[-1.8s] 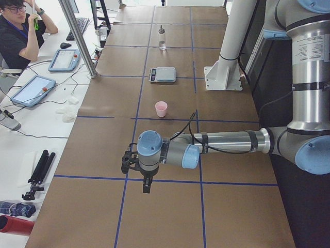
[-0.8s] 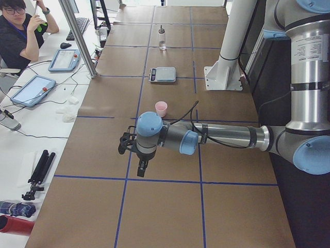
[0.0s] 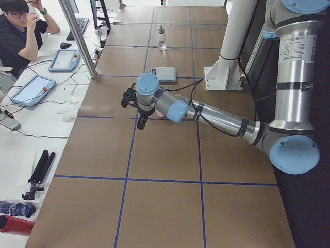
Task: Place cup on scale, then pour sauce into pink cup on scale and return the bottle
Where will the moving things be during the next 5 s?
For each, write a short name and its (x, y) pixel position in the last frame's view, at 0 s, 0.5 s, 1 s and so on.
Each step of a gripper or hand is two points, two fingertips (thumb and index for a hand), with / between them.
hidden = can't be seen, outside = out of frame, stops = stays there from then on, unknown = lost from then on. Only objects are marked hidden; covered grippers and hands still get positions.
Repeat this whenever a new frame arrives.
pink cup: (161, 109) (161, 109) (161, 109) (161, 109) (161, 109) (162, 101) (162, 92) (163, 83) (163, 72) (164, 67) (164, 68)
hand on the right: (32, 3)/(29, 1) (35, 4)/(32, 1) (35, 4)/(32, 1) (35, 4)/(32, 1) (35, 5)/(32, 1) (34, 10)/(32, 7) (34, 15)/(31, 13) (35, 19)/(31, 17) (37, 19)/(33, 17) (37, 20)/(33, 18) (35, 20)/(30, 19)
robot's left gripper: (143, 125)/(150, 110) (153, 111)/(153, 97) (161, 113)/(159, 101) (163, 117)/(161, 106) (165, 118)/(163, 108) (165, 114)/(165, 112) (166, 105)/(166, 105) (165, 81)/(164, 80) (165, 69)/(165, 69) stops

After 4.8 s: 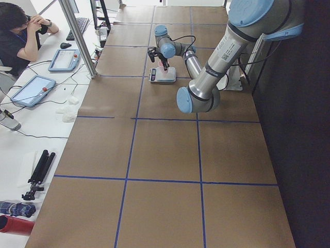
robot's left gripper: (166, 71)/(166, 70) (167, 72)/(165, 70) (167, 71)/(163, 63) (167, 71)/(164, 62) (164, 69)/(162, 59) (161, 75)/(160, 64) (156, 88)/(157, 77) (150, 101)/(154, 91) (143, 114)/(150, 103) (139, 119)/(146, 108) (137, 119)/(144, 108)
robot's right gripper: (161, 2)/outside (160, 2)/outside (165, 1)/outside (173, 5)/(174, 2) (176, 13)/(177, 10) (178, 27)/(179, 22) (177, 35)/(177, 31) (174, 38)/(173, 33) (172, 39)/(171, 33) (168, 42)/(167, 36) (164, 41)/(164, 35)

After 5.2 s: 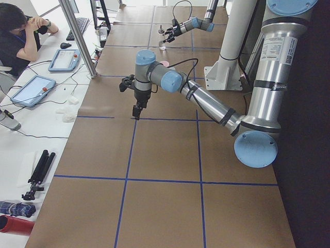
clear glass sauce bottle: (162, 39) (162, 39) (161, 38) (159, 37) (156, 36) (153, 35) (150, 33) (152, 34) (155, 36) (157, 37) (159, 40)
robot's left gripper: (137, 119)/(144, 109) (136, 119)/(143, 108) (136, 118)/(143, 108) (136, 118)/(143, 107) (134, 120)/(142, 109) (126, 144)/(137, 132) (121, 175)/(132, 160) (124, 186)/(135, 170) (126, 191)/(137, 174) (123, 188)/(133, 171) (122, 187)/(132, 170)
robot's right gripper: (163, 42)/(163, 35) (162, 43)/(162, 37) (161, 43)/(161, 37) (158, 41)/(157, 37) (154, 38)/(153, 33) (153, 37)/(151, 31) (148, 37)/(147, 30) (151, 38)/(149, 30) (154, 40)/(153, 32) (156, 43)/(155, 34) (157, 47)/(156, 39)

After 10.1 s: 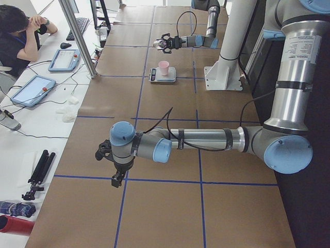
clear glass sauce bottle: (159, 44) (157, 42) (155, 40) (154, 37) (155, 36) (157, 36) (160, 37) (161, 37) stops
robot's left gripper: (119, 184)/(129, 167) (119, 176)/(129, 160) (121, 166)/(131, 150) stops
robot's right gripper: (158, 49)/(157, 40) (155, 47)/(154, 40) (150, 41)/(150, 35) (151, 41)/(151, 37) (155, 38)/(155, 33) (156, 38)/(157, 34) (158, 41)/(159, 36) (159, 42)/(159, 37) (159, 42)/(160, 37) stops

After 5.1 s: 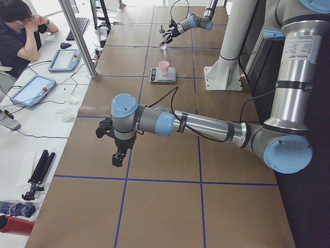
robot's left gripper: (120, 165)/(130, 149) (120, 165)/(130, 149) (121, 165)/(131, 149) (121, 165)/(131, 149) (121, 165)/(131, 150) (121, 164)/(131, 149) (122, 167)/(132, 151) (130, 184)/(138, 167) (135, 196)/(143, 177) stops
robot's right gripper: (163, 43)/(163, 37) (170, 41)/(169, 35) (175, 34)/(174, 27) (176, 23)/(176, 15) (169, 17)/(168, 8) (161, 9)/(158, 0) (158, 3)/outside (161, 4)/(158, 0) (163, 6)/(161, 1) (164, 6)/(163, 2) (163, 7)/(162, 4)

